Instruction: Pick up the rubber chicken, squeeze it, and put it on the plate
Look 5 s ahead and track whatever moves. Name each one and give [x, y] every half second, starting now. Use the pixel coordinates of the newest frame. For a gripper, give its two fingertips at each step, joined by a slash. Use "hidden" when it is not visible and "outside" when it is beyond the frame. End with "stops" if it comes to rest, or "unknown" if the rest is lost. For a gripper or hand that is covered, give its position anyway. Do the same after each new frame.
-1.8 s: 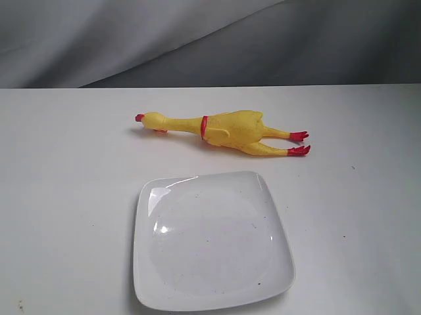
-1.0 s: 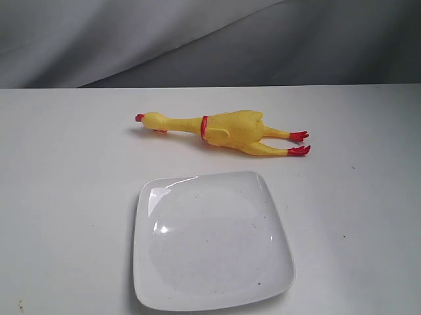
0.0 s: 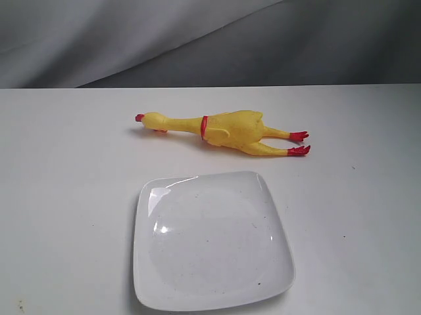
yellow rubber chicken: [225, 131] [225, 131] [225, 131] [225, 131] [225, 131] [225, 131] [225, 131] [230, 126] [253, 88] [266, 66] [254, 95]
robot's right gripper: outside outside outside [310, 93]/[310, 93] [273, 162]/[289, 144] [255, 148]/[271, 129] [255, 160]/[269, 143] [259, 155]/[265, 148] [272, 92]/[276, 88] [318, 20]/[321, 15] [305, 116]/[308, 110]

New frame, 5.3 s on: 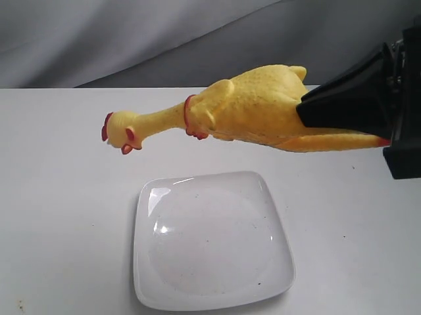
yellow rubber chicken: [247, 112] [247, 113] [247, 114] [245, 118] [243, 121] [243, 123] [243, 122] [242, 129] [242, 133] [243, 125] [243, 129]
robot's left gripper: outside outside outside [118, 71]/[149, 160] [203, 87]/[226, 179] [212, 65]/[246, 150] [218, 81]/[250, 160] [226, 103]/[239, 134] [227, 109]/[238, 135] [218, 93]/[249, 173] [224, 115]/[235, 144]
robot's right gripper: [300, 116]/[303, 110] [300, 115]/[303, 110] [299, 117]/[301, 112] [295, 121]/[297, 116] [294, 122]/[296, 116] stops

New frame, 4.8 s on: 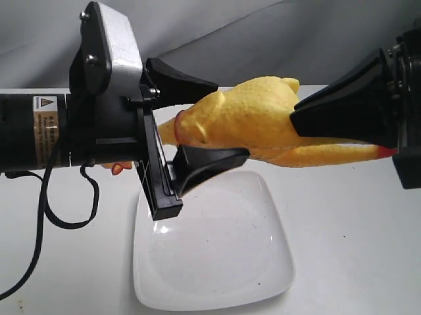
yellow rubber chicken: [243, 126] [242, 135] [243, 127] [242, 135] [244, 129] [242, 139] [242, 141] [241, 130] [224, 119] [222, 148] [223, 189]
robot's left gripper: [220, 96]/[246, 157] [225, 122]/[233, 145] [211, 97]/[244, 172] [221, 118]/[232, 142] [217, 105]/[245, 182] [223, 126]/[233, 153] [226, 136]/[233, 159] [192, 67]/[220, 130] outside stops
robot's right gripper: [293, 124]/[296, 119] [294, 126]/[296, 121] [293, 125]/[296, 120] [293, 123]/[295, 118] [293, 125]/[295, 121] [293, 127]/[295, 122] [293, 129]/[295, 125] [294, 121]/[296, 117] [261, 123]/[263, 120] [239, 175]/[241, 171] [265, 248]/[277, 228]

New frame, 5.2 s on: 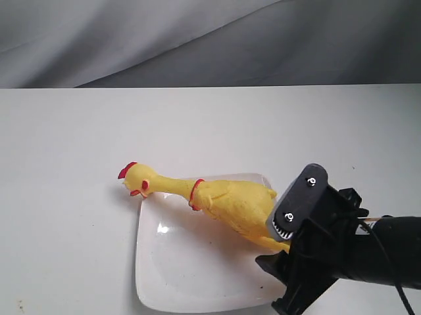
robot's right gripper: [259, 263]/[282, 228] [283, 182]/[309, 159] outside outside outside outside outside outside outside outside outside

